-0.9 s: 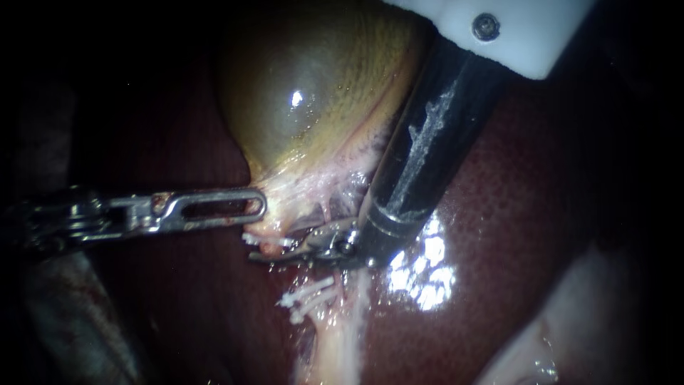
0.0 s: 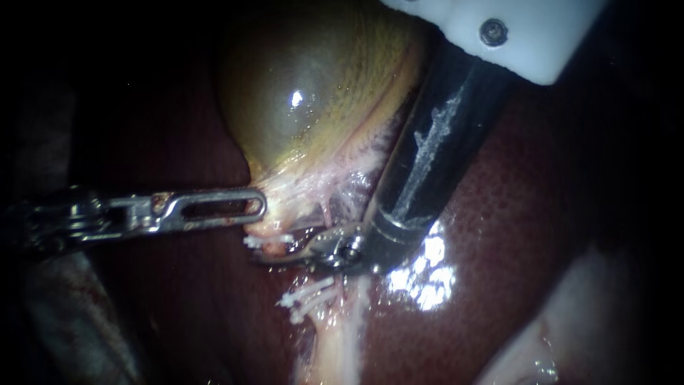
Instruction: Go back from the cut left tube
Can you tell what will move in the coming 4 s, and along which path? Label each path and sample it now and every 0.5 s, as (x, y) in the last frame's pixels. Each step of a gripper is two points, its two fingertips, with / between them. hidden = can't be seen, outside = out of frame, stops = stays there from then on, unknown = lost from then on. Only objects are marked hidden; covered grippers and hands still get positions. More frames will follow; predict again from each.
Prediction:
yellow-green gallbladder: (318, 94) (318, 94) (318, 94) (318, 94) (318, 94) (323, 93) (334, 91) (341, 91) (342, 91)
left gripper: (266, 200)/(264, 209) (266, 200)/(264, 209) (266, 200)/(264, 209) (266, 200)/(264, 209) (266, 200)/(264, 209) (273, 199)/(271, 208) (299, 202)/(296, 211) (315, 204)/(313, 213) (317, 204)/(315, 213)
right gripper: (253, 261)/(260, 249) (258, 277)/(268, 251) (283, 283)/(296, 245) (340, 273)/(351, 228) (388, 244)/(399, 196) (397, 242)/(408, 193) stops

